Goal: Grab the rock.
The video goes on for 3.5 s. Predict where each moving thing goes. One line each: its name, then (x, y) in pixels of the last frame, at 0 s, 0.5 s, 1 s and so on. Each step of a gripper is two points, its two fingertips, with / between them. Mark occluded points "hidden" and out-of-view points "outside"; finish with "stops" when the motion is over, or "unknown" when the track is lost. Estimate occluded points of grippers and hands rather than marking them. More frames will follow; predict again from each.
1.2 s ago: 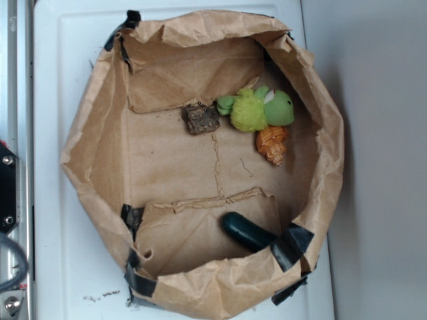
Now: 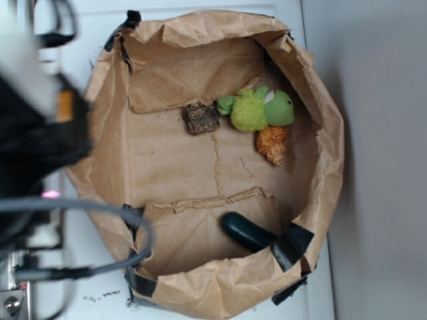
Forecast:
brown rock: (201, 118) (201, 118) hidden hidden (201, 112) (198, 113) (193, 115) (189, 116)
robot gripper: (13, 237)/(51, 233) (149, 173)/(186, 175) (164, 175)/(196, 175) (183, 173)/(209, 172) (201, 159)/(225, 158) (207, 147)/(230, 146) (199, 141)/(224, 139) (192, 137)/(220, 134)

